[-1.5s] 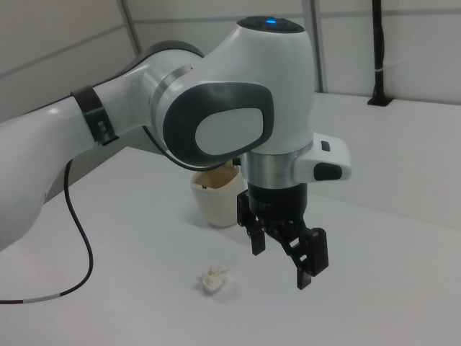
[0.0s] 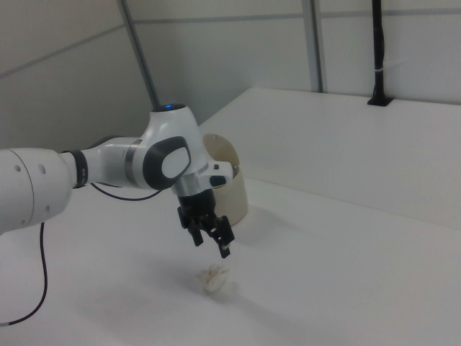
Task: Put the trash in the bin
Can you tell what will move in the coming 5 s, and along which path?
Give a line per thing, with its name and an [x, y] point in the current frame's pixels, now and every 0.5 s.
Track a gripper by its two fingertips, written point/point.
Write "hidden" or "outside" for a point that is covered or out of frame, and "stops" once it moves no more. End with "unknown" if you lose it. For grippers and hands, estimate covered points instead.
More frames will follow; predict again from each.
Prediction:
crumpled white paper: [213, 278] [213, 278] [214, 266] [216, 237] [217, 207] [215, 172] hidden hidden hidden hidden hidden
gripper: [226, 255]/[202, 245] [225, 269]/[203, 261] [229, 289]/[208, 282] [225, 282]/[215, 278] [222, 208]/[215, 204] [220, 172]/[215, 165] [221, 175]/[217, 168] [217, 176]/[208, 160] [212, 182]/[197, 168] [222, 199]/[191, 189] [238, 231]/[200, 217]

